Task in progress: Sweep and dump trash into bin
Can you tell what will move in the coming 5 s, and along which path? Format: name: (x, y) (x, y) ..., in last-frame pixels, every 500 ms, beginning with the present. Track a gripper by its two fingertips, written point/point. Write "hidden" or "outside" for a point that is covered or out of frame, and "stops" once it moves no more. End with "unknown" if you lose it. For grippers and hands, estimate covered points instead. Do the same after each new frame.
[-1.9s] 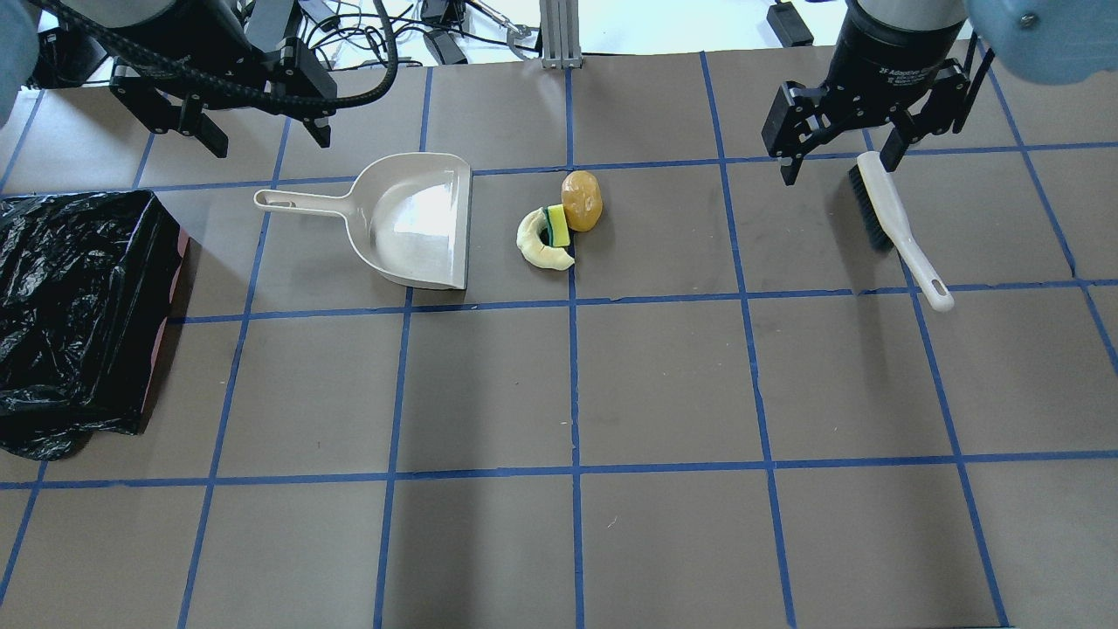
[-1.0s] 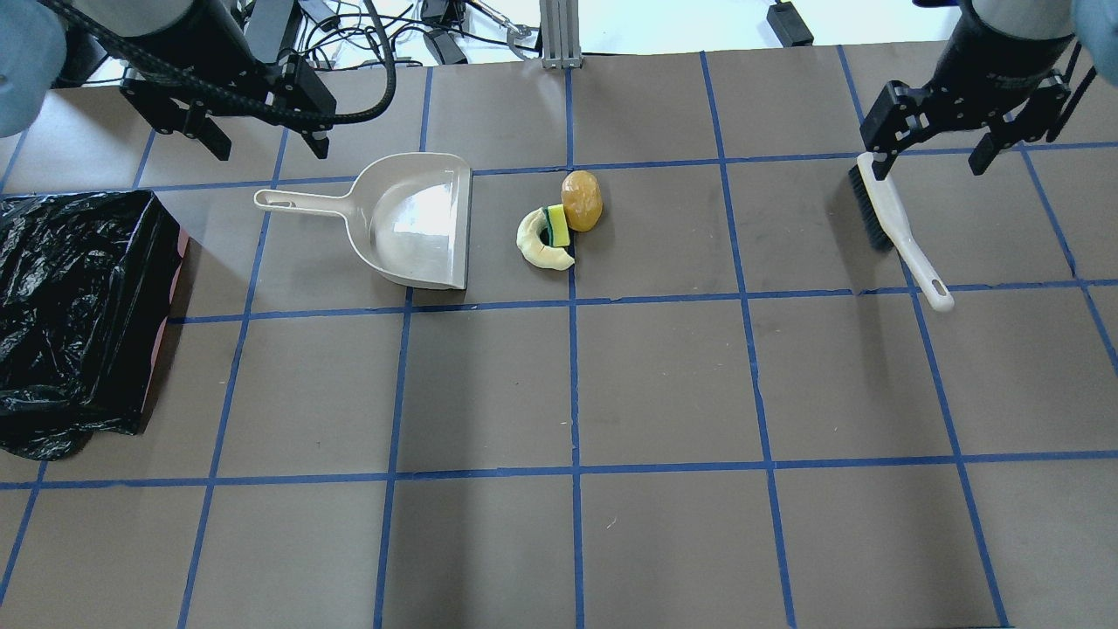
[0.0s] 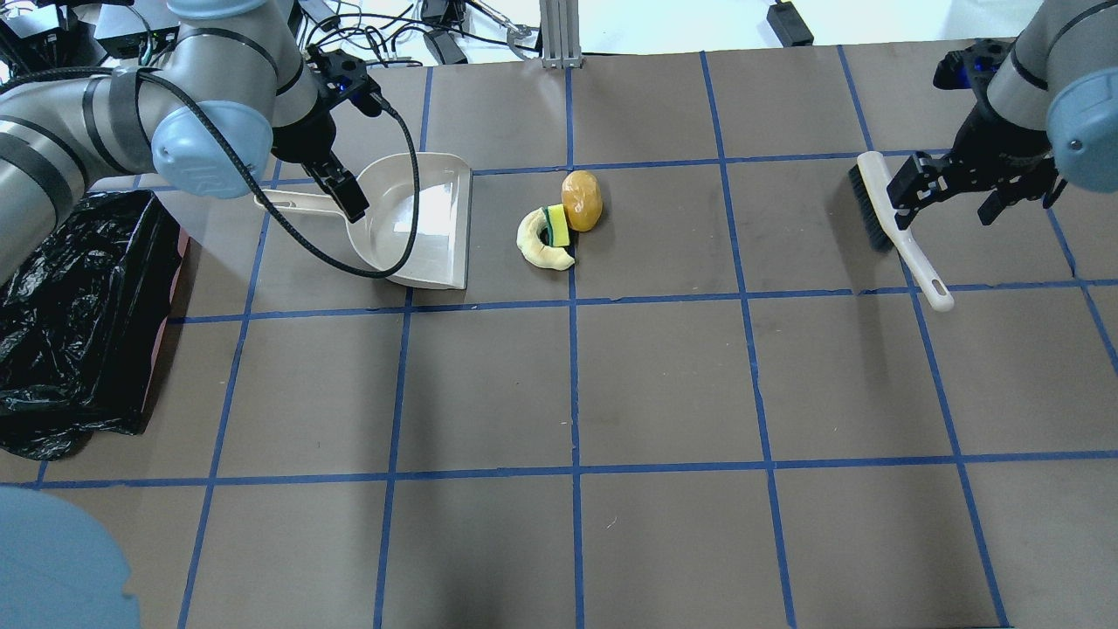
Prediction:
white hand brush with black bristles: (894, 222) (894, 222) (894, 222) (894, 222) (894, 222) (894, 222) (896, 222) (887, 201) (833, 196) (769, 194) (711, 206)
robot's left gripper: (318, 177)/(357, 219) (318, 177)/(333, 225) (317, 169)/(312, 221) (320, 186)/(311, 236) (313, 188)/(308, 237) (309, 190)/(306, 232) (310, 199)/(308, 225) (309, 198)/(308, 217) (309, 194)/(307, 213) (311, 200)/(308, 218) (316, 203)/(313, 221)
robot's right gripper: (901, 224)/(978, 220) (892, 246)/(963, 240) (900, 270)/(963, 267) (893, 280)/(949, 277) (894, 277)/(947, 273) (901, 278)/(938, 275) (908, 277)/(926, 276) (903, 260)/(921, 258) (843, 240)/(862, 239) (766, 247)/(785, 248) (699, 255)/(718, 257)

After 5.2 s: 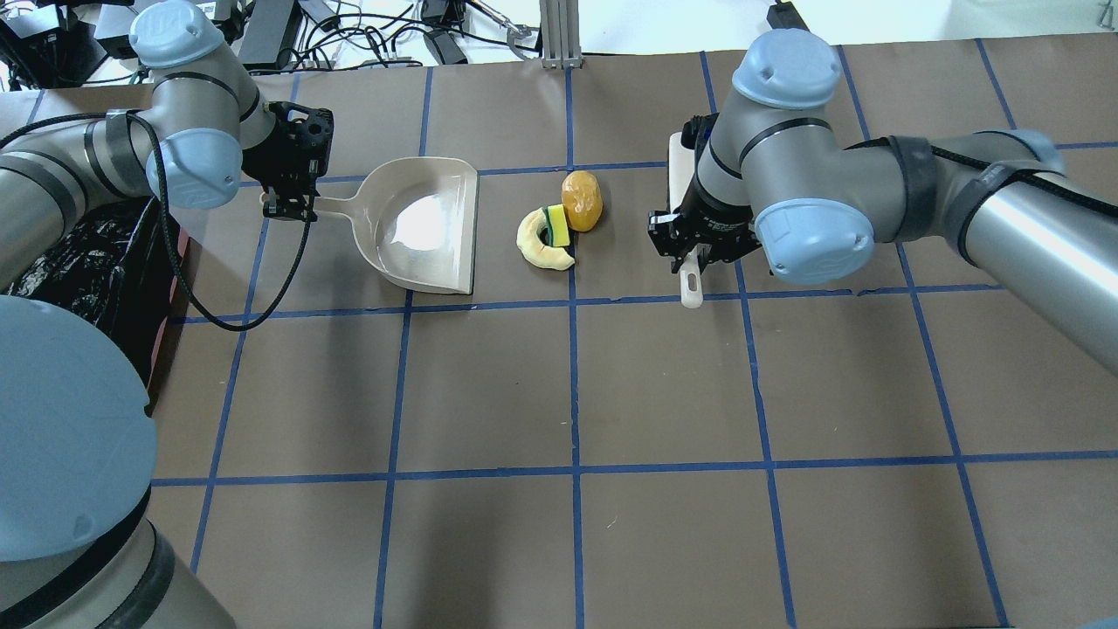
white hand brush with black bristles: (683, 213) (655, 223) (623, 229) (601, 236) (573, 241) (541, 245) (511, 249) (481, 250) (451, 251) (426, 256) (431, 245)
orange-brown toy potato: (582, 199) (582, 199) (582, 199) (571, 198) (548, 197) (522, 197) hidden hidden hidden hidden hidden
yellow and green sponge: (556, 225) (556, 225) (556, 225) (548, 225) (529, 227) (504, 229) (479, 227) hidden hidden hidden hidden
pale yellow toy croissant: (542, 243) (542, 243) (542, 243) (534, 244) (516, 245) (491, 246) (465, 243) (440, 240) (414, 237) hidden (402, 246)
robot's right gripper: (676, 267)/(694, 269) (649, 279)/(667, 281) (615, 288)/(633, 290) (596, 293)/(613, 295) (561, 297)/(579, 300) (529, 301)/(546, 304) (491, 305)/(509, 310) (461, 303)/(478, 309) (421, 300)/(437, 307) (397, 309)/(413, 317) (406, 300)/(424, 307)

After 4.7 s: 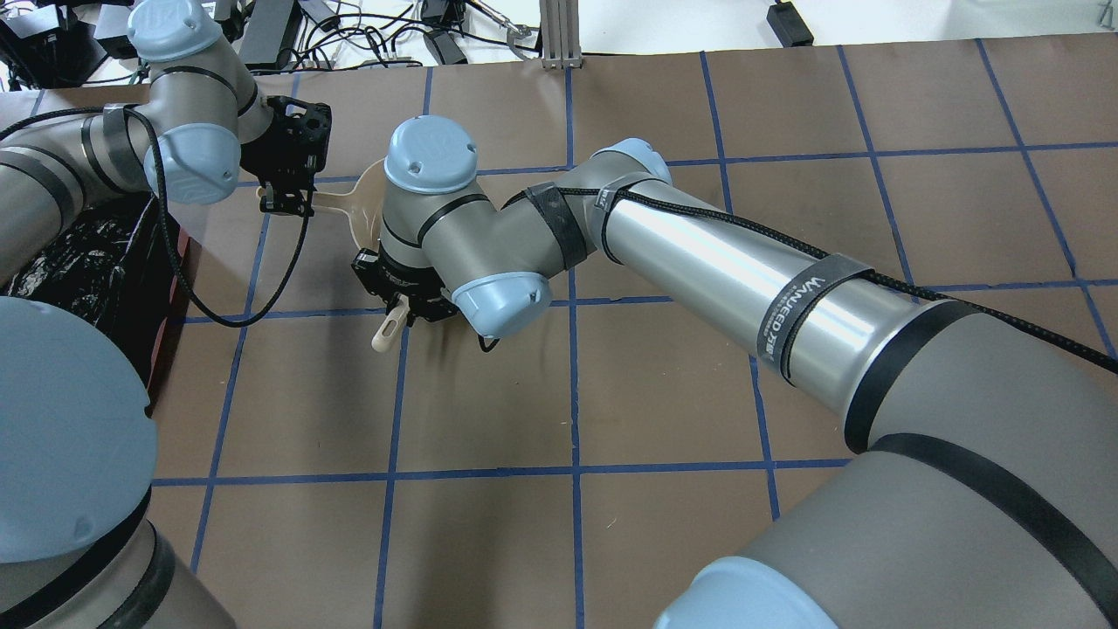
beige dustpan: (402, 217) (402, 217) (402, 217) (398, 201) (394, 181) (366, 159) (240, 176) (109, 213) (22, 252) (12, 271) (7, 287)
white hand brush with black bristles: (419, 260) (438, 235) (461, 214) (553, 178) (662, 138) (777, 113) (858, 135) (897, 163) (894, 186) (901, 196) (903, 207)
orange-brown toy potato: hidden hidden hidden hidden hidden (394, 116) (263, 136) (122, 172) (22, 211) (12, 242) hidden
yellow and green sponge: hidden hidden hidden hidden hidden (390, 164) (252, 187) (109, 227) (14, 260) hidden hidden
pale yellow toy croissant: hidden (402, 246) (405, 251) (401, 236) (397, 216) (363, 198) (232, 221) (95, 263) (3, 302) hidden (96, 297)
robot's left gripper: (312, 198)/(310, 216) (314, 199)/(311, 217) (316, 200)/(313, 219) (318, 197)/(315, 215) (313, 193)/(311, 212) (271, 177)/(271, 196) (142, 197)/(139, 217) outside outside outside outside
robot's right gripper: (393, 312)/(410, 320) (421, 289)/(440, 296) (445, 275)/(464, 279) (540, 226)/(560, 228) (667, 186)/(688, 186) (781, 170)/(802, 169) (874, 182)/(894, 182) (907, 219)/(926, 220) (903, 240)/(922, 240) (911, 250)/(929, 250) (910, 258)/(928, 259)

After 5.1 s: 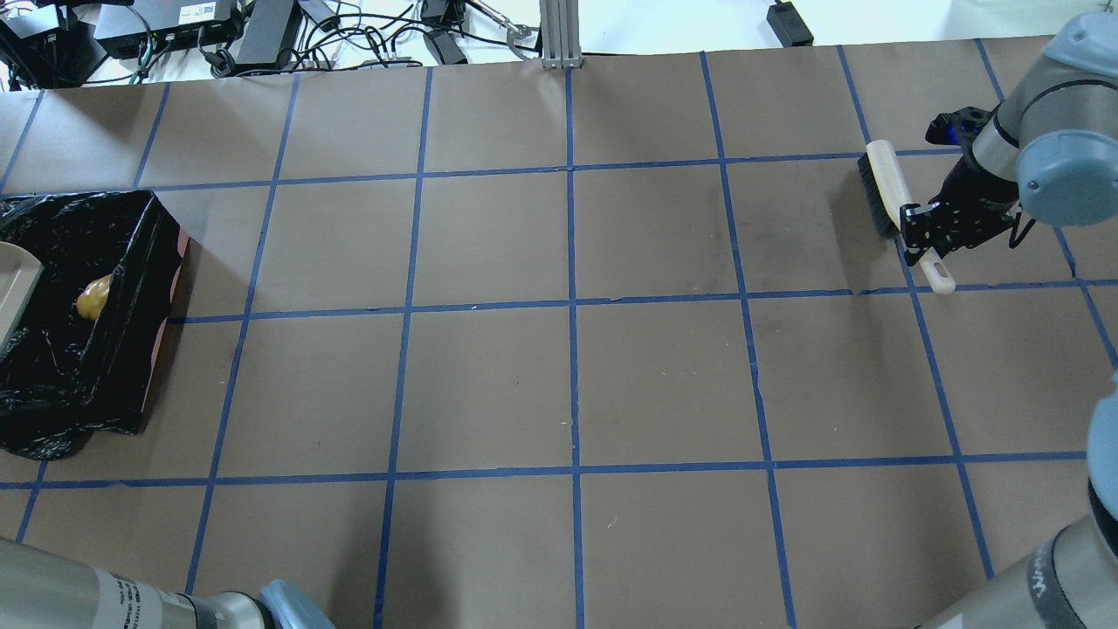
beige dustpan: (9, 288) (7, 291) (12, 282) (92, 246) (172, 209) (268, 189) (348, 207) (381, 218) (390, 214) stops
yellow and green sponge: hidden (100, 299) (82, 349) (82, 349) (82, 349) (82, 349) hidden hidden hidden hidden hidden
robot's left gripper: outside outside outside outside outside (167, 157)/(160, 177) (255, 179)/(249, 197) (291, 188)/(285, 205) (300, 187)/(295, 205) (304, 187)/(299, 205) (306, 194)/(302, 212)
robot's right gripper: (908, 261)/(926, 262) (905, 265)/(922, 266) (903, 267)/(925, 268) (898, 264)/(932, 265) (901, 222)/(966, 222) (877, 195)/(949, 193) (820, 177)/(898, 173) (801, 173)/(887, 166) (789, 176)/(879, 167) (796, 182)/(889, 172) (797, 184)/(890, 174)

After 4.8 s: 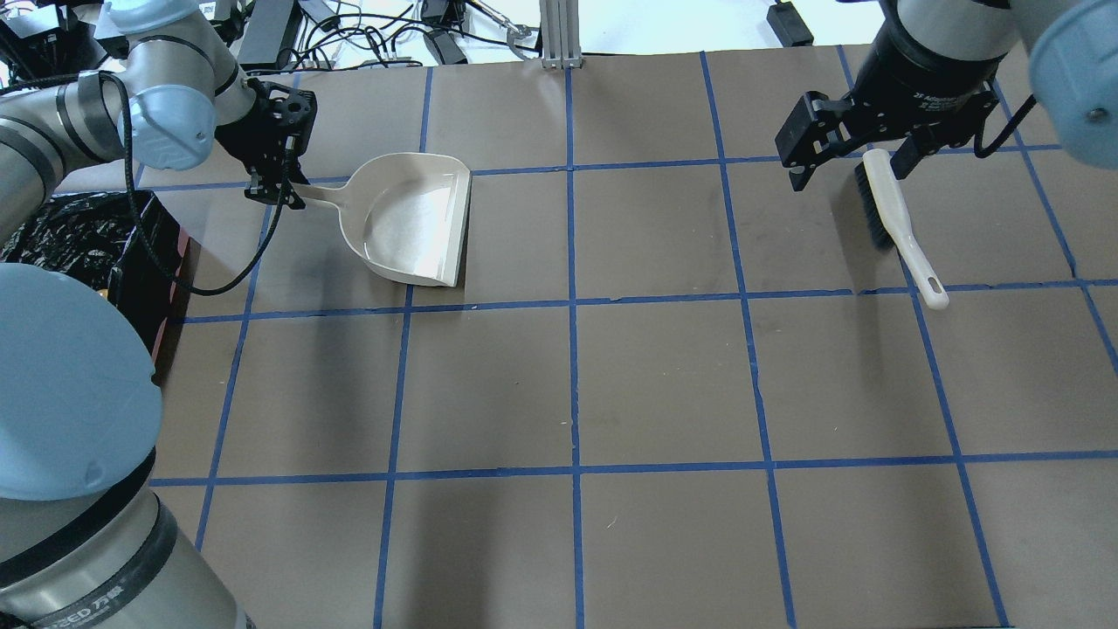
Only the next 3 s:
robot's left gripper: (306, 191)/(301, 209) (307, 196)/(303, 214) (305, 184)/(298, 225) (277, 166)/(282, 208) (263, 140)/(300, 181) (232, 185)/(313, 190) (233, 237)/(327, 226)

